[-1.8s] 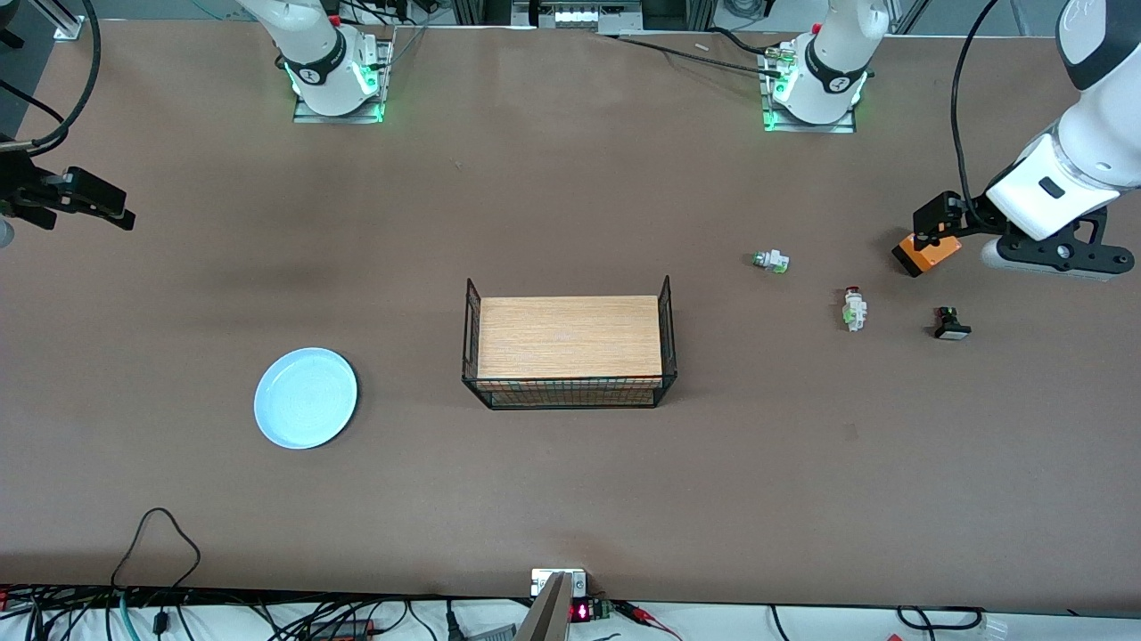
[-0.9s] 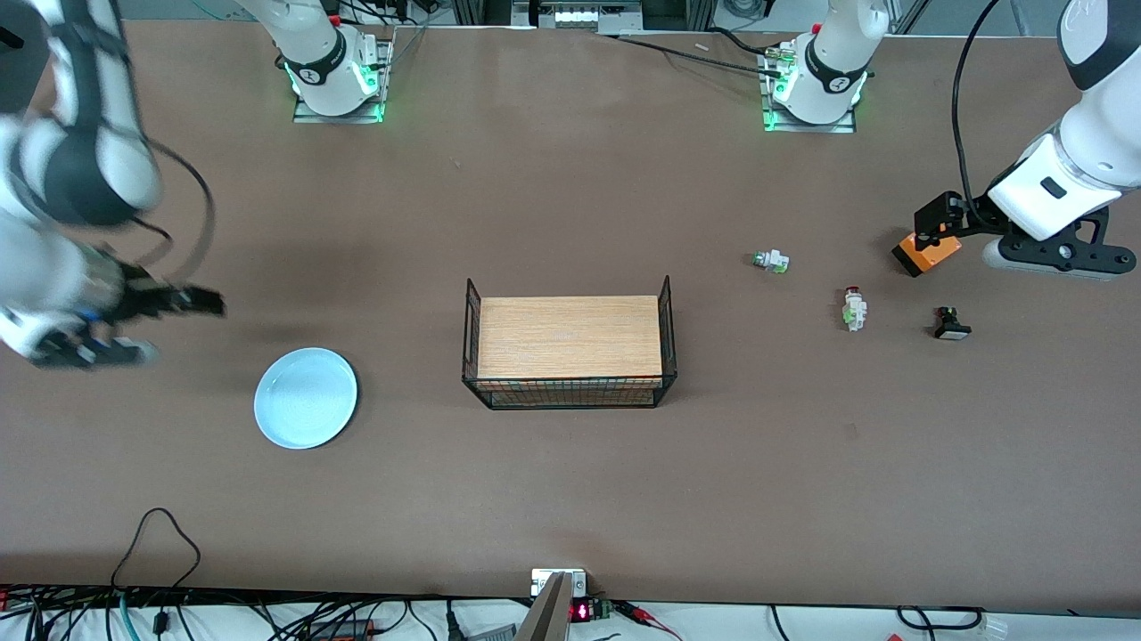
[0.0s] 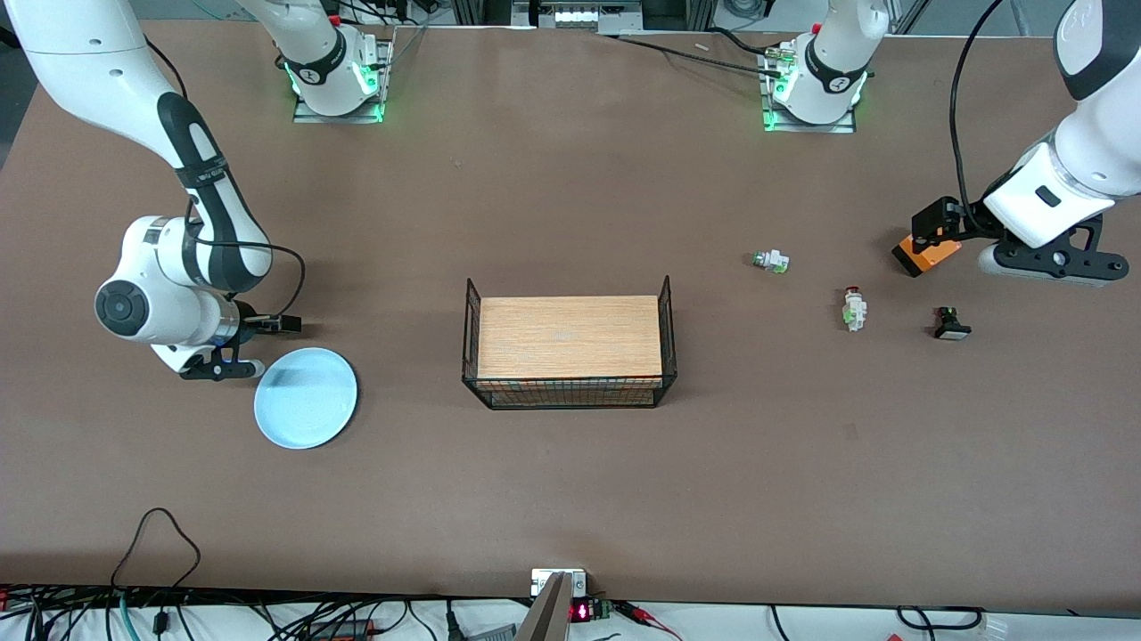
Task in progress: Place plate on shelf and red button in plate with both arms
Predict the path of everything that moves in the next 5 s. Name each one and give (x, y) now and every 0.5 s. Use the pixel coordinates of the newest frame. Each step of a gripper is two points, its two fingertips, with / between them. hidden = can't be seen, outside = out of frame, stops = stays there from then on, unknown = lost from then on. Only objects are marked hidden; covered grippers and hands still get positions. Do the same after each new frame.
light blue plate: (305, 397) (305, 397) (305, 397) (304, 394) (302, 392) (308, 378) (312, 352) (295, 322) (307, 289) (406, 266) (490, 272)
robot's right gripper: (249, 329)/(294, 328) (219, 349)/(266, 348) (224, 353)/(271, 352) (241, 357)/(283, 360) (253, 361)/(281, 362) (270, 362)/(271, 362) (266, 356)/(267, 356) (237, 322)/(239, 322) (235, 283)/(237, 283) (337, 242)/(338, 242) (471, 217)/(472, 218)

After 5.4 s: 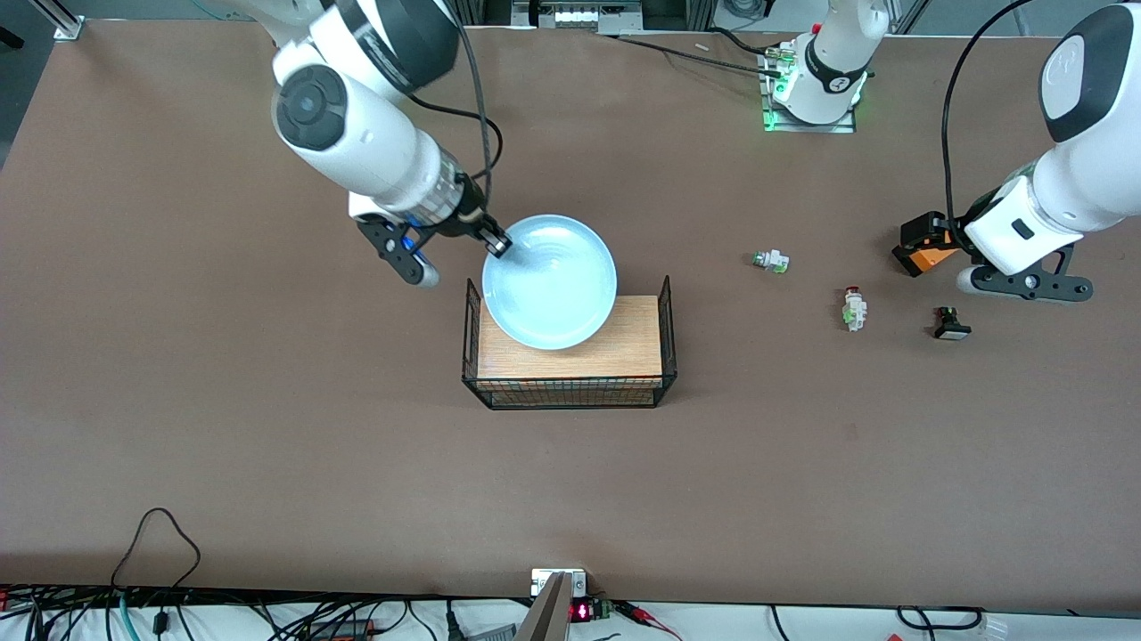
light blue plate: (549, 281) (557, 305) (560, 318) (560, 324) stops
robot's left gripper: (905, 250)/(970, 257) (905, 248)/(969, 255) (905, 247)/(969, 255) (905, 247)/(969, 254) (902, 242)/(966, 250) (869, 257)/(925, 263) (839, 308)/(886, 311) (827, 306)/(863, 309) (844, 310)/(860, 312) (849, 295)/(869, 300) (675, 260)/(697, 264)
robot's right gripper: (503, 241)/(504, 242) (514, 265)/(515, 266) (512, 284)/(513, 285) (516, 289)/(518, 291) (494, 283)/(522, 309) (412, 251)/(461, 280) (249, 284)/(312, 297) (91, 285)/(159, 291) (80, 246)/(149, 248) (71, 221)/(142, 222) (71, 224)/(141, 225)

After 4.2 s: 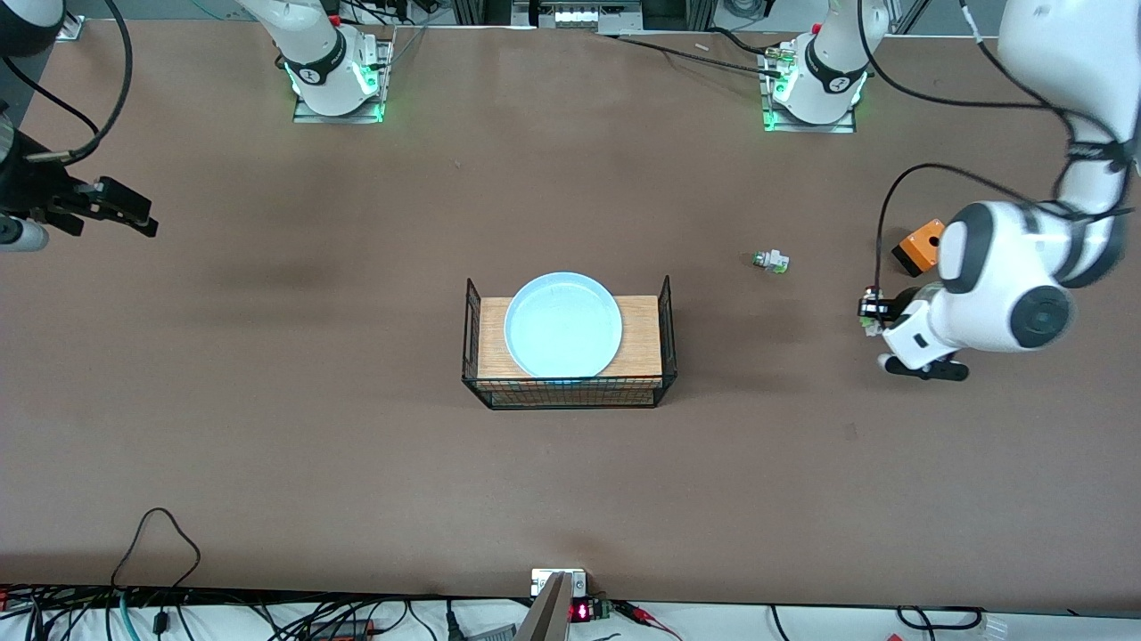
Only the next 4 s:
red button with white body: (870, 313) hidden hidden hidden hidden hidden (569, 320) stops
robot's left gripper: (862, 309)/(880, 311) (778, 273)/(799, 278) (601, 274)/(622, 278) (557, 316)/(576, 319) (554, 317)/(579, 321) (549, 294)/(606, 305) (721, 230)/(790, 231) (867, 225)/(939, 236) (925, 215)/(997, 219)

